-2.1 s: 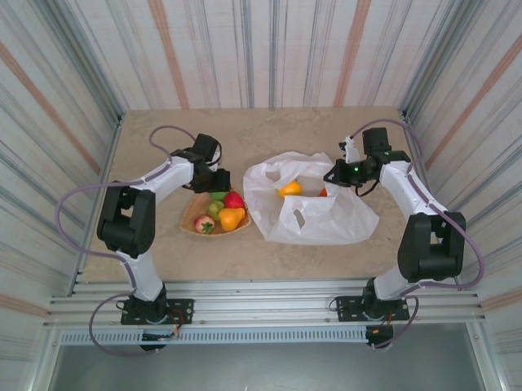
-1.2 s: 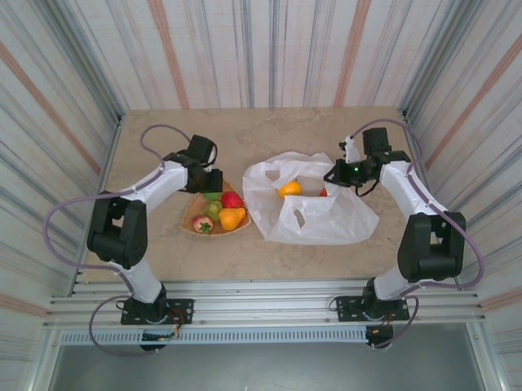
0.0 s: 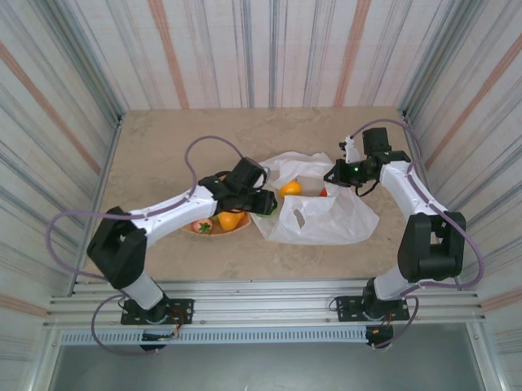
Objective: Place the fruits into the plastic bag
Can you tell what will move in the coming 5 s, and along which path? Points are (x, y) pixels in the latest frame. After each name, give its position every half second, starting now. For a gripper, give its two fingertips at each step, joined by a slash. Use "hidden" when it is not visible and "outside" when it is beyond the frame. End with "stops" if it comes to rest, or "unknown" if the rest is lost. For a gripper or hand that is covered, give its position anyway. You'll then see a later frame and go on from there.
dark green fruit: (266, 209) (294, 210) (304, 217) (304, 218) (306, 221) (308, 223) (305, 225) stops
robot's left gripper: (259, 202)/(275, 204) (294, 205)/(309, 208) (305, 207)/(322, 210) (299, 204)/(318, 208) (259, 193)/(280, 200) (207, 186)/(230, 187) (182, 217)/(207, 216) (187, 225)/(211, 224) (192, 224)/(214, 223) stops

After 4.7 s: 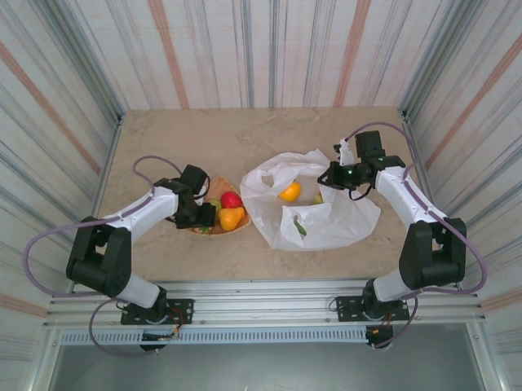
pink-red fruit with green leaves: (202, 225) (200, 223) hidden hidden hidden hidden (297, 209) stops
robot's left gripper: (193, 225)/(214, 224) (192, 224)/(210, 223) (196, 208)/(215, 208) (266, 210)/(283, 215) (286, 208)/(302, 211) (295, 197)/(313, 201) (289, 195)/(309, 199) (268, 200)/(289, 206) (216, 196)/(239, 197) (193, 204)/(217, 201) (194, 208)/(216, 205)

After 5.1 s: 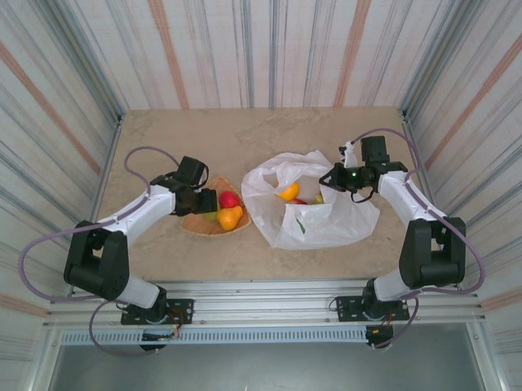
light green pear: (211, 211) (210, 211) (211, 211) (208, 209) hidden (273, 212) (280, 209) (280, 211) (276, 216) stops
bright red fruit: (229, 200) (229, 200) (230, 200) (229, 200) (218, 203) hidden hidden hidden hidden hidden (209, 205)
robot's left gripper: (193, 208)/(215, 205) (197, 210)/(219, 206) (200, 210)/(221, 207) (201, 209)/(218, 206) (198, 195)/(216, 192) (263, 206)/(279, 209) (276, 203)/(292, 205) (276, 199)/(297, 200) (272, 197)/(293, 198) (247, 201)/(266, 204) (241, 202)/(258, 204)

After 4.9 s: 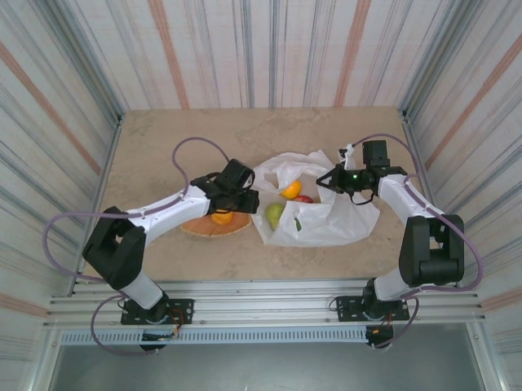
white plastic bag: (312, 200) (313, 200) (316, 200) (318, 203) (319, 200) (307, 202) (304, 202) stops
dark green fruit: (302, 224) (302, 224) (302, 224) (310, 230) (320, 230) hidden hidden hidden hidden hidden hidden
pink-red fruit with green leaves: (303, 204) (303, 204) (303, 204) (303, 207) (313, 202) (309, 200) stops
light green pear: (276, 215) (276, 215) (276, 215) (292, 218) (308, 220) (297, 222) stops
round orange: (290, 188) (290, 188) (290, 188) (300, 189) (310, 182) stops
robot's left gripper: (240, 202)/(257, 203) (247, 203)/(260, 204) (259, 203)/(262, 203) (276, 200)/(276, 200) (278, 187)/(278, 187) (255, 195)/(263, 194) (213, 194)/(233, 192) (191, 204)/(213, 198) (200, 203)/(220, 196) (202, 207)/(222, 201) (201, 207)/(218, 202)
robot's right gripper: (317, 182)/(317, 182) (318, 182)/(318, 182) (318, 181)/(318, 181) (327, 177)/(327, 177) (339, 173)/(339, 173) (323, 178)/(323, 178) (322, 178)/(322, 178) (321, 179)/(321, 179) stops

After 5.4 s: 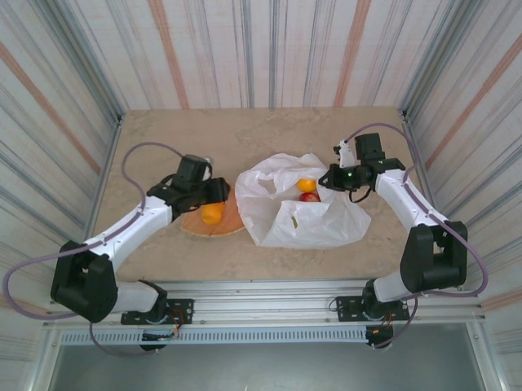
bright red fruit: (221, 191) (263, 204) (285, 199) (288, 194) (290, 184) stops
robot's left gripper: (211, 192)/(229, 189) (253, 203)/(270, 204) (275, 196)/(292, 196) (273, 193)/(293, 193) (264, 196)/(285, 197) (249, 197)/(271, 201) (224, 193)/(247, 196) (189, 205)/(214, 201) (197, 215)/(221, 211) (203, 218)/(225, 215) (206, 217)/(223, 214)
robot's right gripper: (319, 182)/(319, 182) (318, 182)/(318, 182) (318, 184)/(318, 184) (318, 186)/(318, 186) (318, 185)/(318, 185) (316, 186)/(316, 186) (316, 186)/(316, 186) (314, 187)/(314, 187) (314, 188)/(314, 188) stops

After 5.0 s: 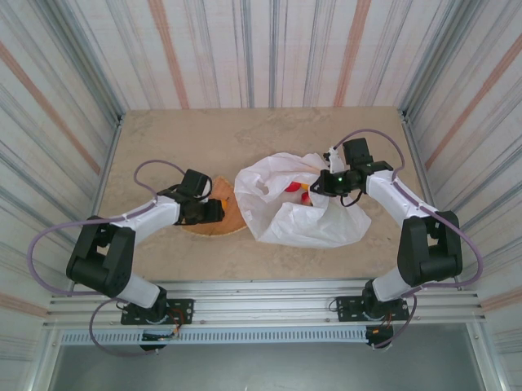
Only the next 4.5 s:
yellow-orange pear: (214, 208) (215, 201) (231, 203) (246, 210) (269, 207) (283, 204) stops
robot's left gripper: (206, 217)/(223, 214) (202, 207)/(219, 205) (221, 213)/(237, 215) (235, 216)/(251, 221) (260, 211)/(275, 218) (273, 207)/(289, 213) (271, 202)/(292, 209) (261, 198)/(282, 207) (221, 202)/(244, 205) (229, 213)/(249, 212)

